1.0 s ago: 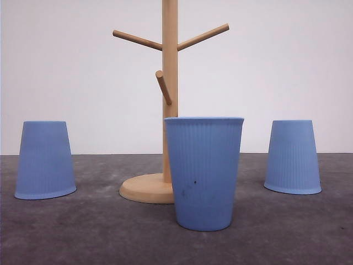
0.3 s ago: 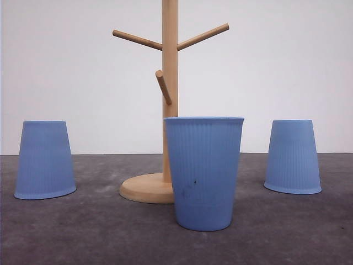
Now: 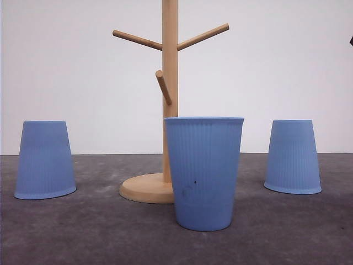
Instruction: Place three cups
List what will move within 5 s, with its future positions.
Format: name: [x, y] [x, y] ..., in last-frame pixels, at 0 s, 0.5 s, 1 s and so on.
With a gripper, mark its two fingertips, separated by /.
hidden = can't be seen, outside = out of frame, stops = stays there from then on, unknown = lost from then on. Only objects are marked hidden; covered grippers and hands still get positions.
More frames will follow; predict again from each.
blue ribbed cup: [45, 161] [45, 161] [46, 161] [48, 158] [45, 133] [48, 65] [78, 34] [113, 48] [122, 54] stops
robot's left gripper: outside outside/[25, 101] [32, 147]/[69, 137] [41, 155]/[67, 149] [34, 126]/[60, 115] [34, 60]/[51, 37] [73, 42]/[80, 15] [109, 58]/[117, 30] [112, 65]/[122, 26] [71, 69]/[90, 36] [4, 78]/[32, 49]
robot's right gripper: [350, 45]/outside [349, 43]/outside [345, 39]/outside [345, 39]/outside [345, 39]/outside [345, 39]/outside [340, 32]/outside [340, 32]/outside [340, 32]/outside [340, 32]/outside [319, 71]/outside

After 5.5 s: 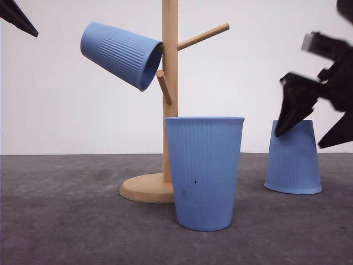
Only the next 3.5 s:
blue ribbed cup: [293, 157] [307, 116] [323, 73] [328, 36] [274, 26] [227, 38] [217, 47] [216, 51]
robot's right gripper: [279, 136]/[312, 148] [271, 155]/[291, 161] [286, 104]/[306, 116] [317, 10]/[330, 33] [262, 13]/[268, 38] [215, 18]/[218, 44] [206, 32]/[210, 59] [203, 30]/[208, 65]

